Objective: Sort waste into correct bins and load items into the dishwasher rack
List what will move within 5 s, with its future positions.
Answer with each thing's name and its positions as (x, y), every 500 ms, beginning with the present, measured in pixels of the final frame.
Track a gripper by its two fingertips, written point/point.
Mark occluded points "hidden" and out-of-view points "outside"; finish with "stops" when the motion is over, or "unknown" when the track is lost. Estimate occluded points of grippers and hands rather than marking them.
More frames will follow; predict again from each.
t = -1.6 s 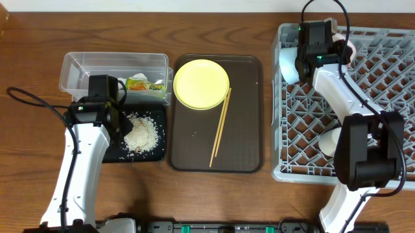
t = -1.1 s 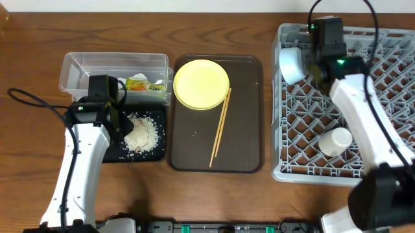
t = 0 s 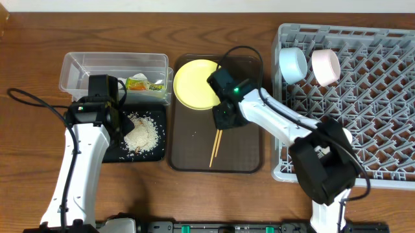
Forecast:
wooden chopstick: (223, 122) (230, 124) (245, 115) (273, 104) (288, 114) (281, 125) stops
wooden chopstick: (219, 131) (214, 134) (212, 135) (212, 135) (212, 135) (212, 135) (212, 135) (212, 135) (220, 136) (245, 124) (279, 115)
robot's right gripper: (221, 124)/(232, 122) (228, 127)/(233, 126) (241, 124)/(241, 124) (281, 100)/(281, 100) (289, 115)/(289, 115) (283, 116)/(293, 117) (259, 86)/(273, 85) (215, 111)/(229, 109) (218, 131)/(223, 130) (238, 121)/(238, 121) (286, 102)/(286, 102)

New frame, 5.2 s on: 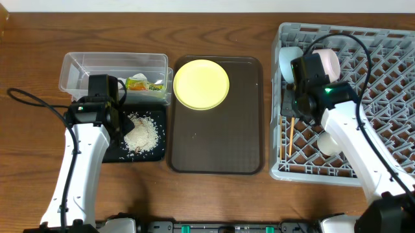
wooden chopstick: (293, 118) (288, 134) stops
yellow plate: (201, 84) (201, 84) (201, 84) (201, 84) (201, 84) (201, 84) (201, 84) (205, 90) (209, 97) (241, 90) (299, 88)
robot's right gripper: (294, 107)/(294, 107) (289, 108)/(295, 109) (266, 105)/(266, 105) (273, 127)/(273, 127) (275, 132)/(275, 132) (275, 127)/(276, 127) (244, 65)/(255, 62) (223, 88)/(233, 86) (231, 95)/(231, 95) (264, 78)/(264, 78) (349, 75)/(349, 75)

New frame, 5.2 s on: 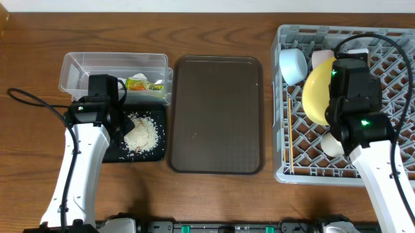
yellow plate: (323, 91) (318, 98) stops
robot's left gripper: (106, 137)/(122, 125) (106, 137)/(122, 125) (104, 139)/(125, 123) (120, 139)/(142, 130) (113, 154)/(141, 144) (109, 153)/(140, 143) stops
robot's right gripper: (365, 82)/(365, 82) (352, 84)/(352, 84) (321, 90)/(340, 92) (320, 106)/(344, 115) (315, 132)/(349, 143) (314, 142)/(347, 153) (313, 147)/(346, 158) (321, 160)/(357, 170) (330, 133)/(370, 140) (319, 127)/(358, 129) (309, 133)/(346, 132)

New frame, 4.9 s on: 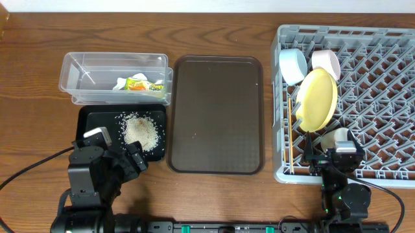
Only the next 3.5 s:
robot's left gripper: (109, 154)/(140, 143) (109, 153)/(140, 143) (109, 153)/(140, 143) (105, 142)/(137, 135) (111, 131)/(145, 130) (114, 132)/(147, 133) stops

